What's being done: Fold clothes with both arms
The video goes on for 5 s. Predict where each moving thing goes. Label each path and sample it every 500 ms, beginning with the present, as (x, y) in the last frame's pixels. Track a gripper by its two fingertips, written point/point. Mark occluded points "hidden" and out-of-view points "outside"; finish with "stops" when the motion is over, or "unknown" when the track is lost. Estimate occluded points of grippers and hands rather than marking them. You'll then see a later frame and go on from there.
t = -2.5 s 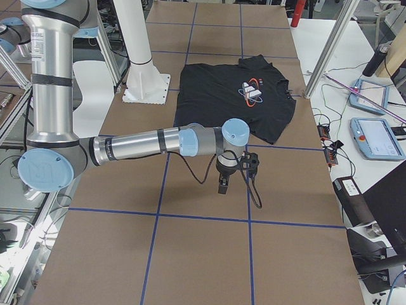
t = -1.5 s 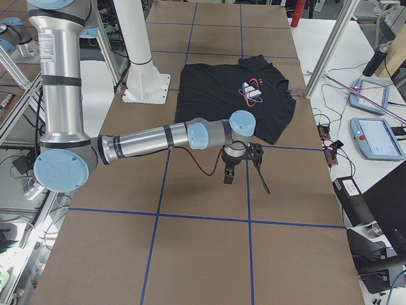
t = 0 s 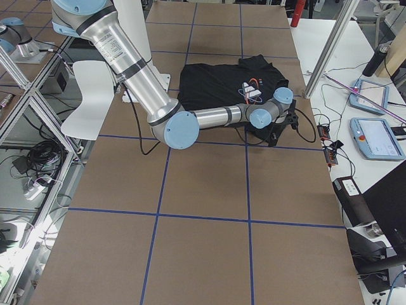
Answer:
robot's left gripper: outside outside outside outside outside outside outside outside/(237, 0) (248, 11)/(243, 15) (253, 38)/(250, 41) (260, 49)/(256, 53)
robot's right gripper: (267, 133)/(269, 146) (268, 137)/(271, 147) (271, 138)/(274, 147) (273, 141)/(273, 141) (271, 120)/(271, 120) (267, 102)/(267, 102) (268, 99)/(268, 99) (263, 95)/(263, 101) (258, 96)/(257, 109) (247, 112)/(246, 126) (238, 120)/(236, 135)

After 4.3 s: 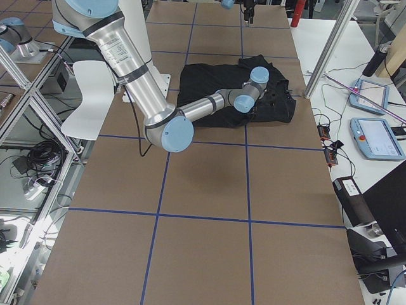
robot's left gripper: (251, 25)/(247, 28) (257, 47)/(254, 51) (261, 52)/(259, 55) (262, 53)/(260, 56) (262, 54)/(261, 56) (262, 54)/(262, 54) (260, 52)/(259, 53) (261, 51)/(259, 54) (261, 53)/(260, 55) stops
robot's right gripper: (252, 105)/(251, 119) (241, 117)/(239, 132) (237, 121)/(235, 136) stops

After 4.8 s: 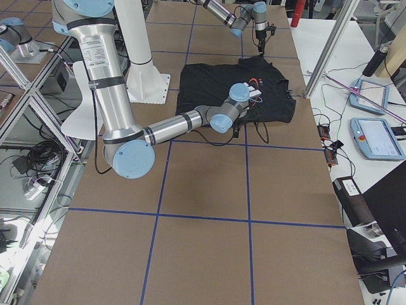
robot's left gripper: (262, 55)/(261, 57) (262, 56)/(262, 56) (261, 52)/(261, 52) (258, 48)/(258, 48) (260, 61)/(260, 61) (264, 69)/(264, 69) (260, 65)/(261, 68) (245, 54)/(246, 55) (240, 50)/(241, 51) stops
robot's right gripper: (238, 121)/(236, 136) (238, 120)/(236, 135) (238, 120)/(236, 135) (238, 120)/(236, 135) (238, 120)/(236, 135) (238, 120)/(236, 134) (238, 111)/(232, 125) (212, 105)/(203, 117) (189, 112)/(178, 122) (181, 118)/(172, 127) (180, 121)/(170, 129)

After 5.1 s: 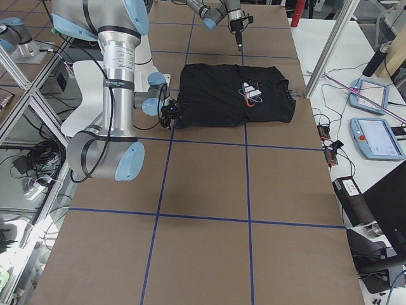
black printed T-shirt: (234, 95) (233, 95) (232, 95) (232, 95) (230, 96) (228, 96) (227, 97) (227, 96) (227, 96) (223, 95) (220, 94)
robot's left gripper: (240, 51)/(240, 52) (240, 51)/(240, 52) (231, 50)/(232, 50) (205, 48)/(207, 48) (185, 54)/(189, 55) (180, 59)/(183, 62) (180, 63)/(182, 65) (180, 64)/(182, 66) (181, 62)/(181, 62) (178, 54)/(178, 54) (177, 46)/(177, 46)
robot's right gripper: (179, 122)/(170, 129) (176, 126)/(174, 127) (175, 122)/(175, 122) (168, 117)/(168, 117) (159, 116)/(159, 116) (159, 115)/(159, 115) (159, 115)/(159, 115) (159, 115)/(159, 115) (159, 113)/(159, 113) (158, 111)/(158, 111) (165, 104)/(165, 104)

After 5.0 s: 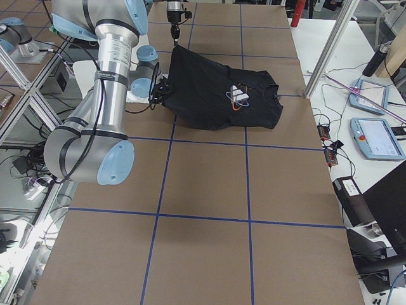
black printed T-shirt: (219, 94) (230, 96) (240, 98) (245, 98) (250, 98) (250, 98) (249, 98) (249, 98) (248, 98) (248, 98) (244, 99)
robot's left gripper: (176, 47)/(176, 47) (200, 44)/(200, 44) (229, 46)/(229, 46) (253, 51)/(253, 51) (264, 58)/(265, 59) (265, 54)/(269, 56) stops
robot's right gripper: (163, 105)/(163, 105) (195, 96)/(195, 96) (230, 103)/(230, 103) (258, 114)/(258, 114) (270, 114)/(269, 116) (273, 105)/(264, 114) (246, 111)/(235, 121) (230, 118)/(220, 130) (222, 119)/(214, 130) (218, 123)/(215, 126) (215, 122)/(215, 122)

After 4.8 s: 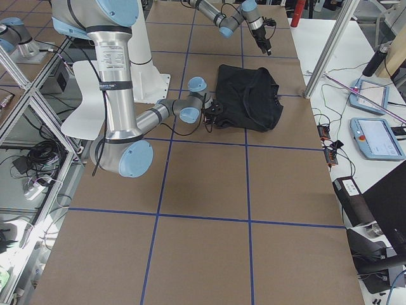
black printed T-shirt: (247, 98) (237, 101) (226, 103) (215, 105) (212, 105) (210, 106) (207, 106) (207, 106) (207, 106) (207, 106) (214, 103)
robot's left gripper: (264, 54)/(269, 55) (264, 53)/(269, 55) (265, 53)/(269, 54) (261, 51)/(266, 51) (248, 46)/(252, 46) (223, 54)/(227, 55) (213, 66)/(217, 68) (213, 69)/(217, 72) (214, 70)/(217, 72) (216, 71)/(216, 71) (240, 65)/(240, 65)
robot's right gripper: (216, 123)/(216, 123) (214, 119)/(214, 119) (196, 108)/(196, 108) (164, 106)/(164, 106) (156, 100)/(155, 102) (182, 89)/(172, 99) (191, 90)/(180, 102) (191, 93)/(181, 106) stops

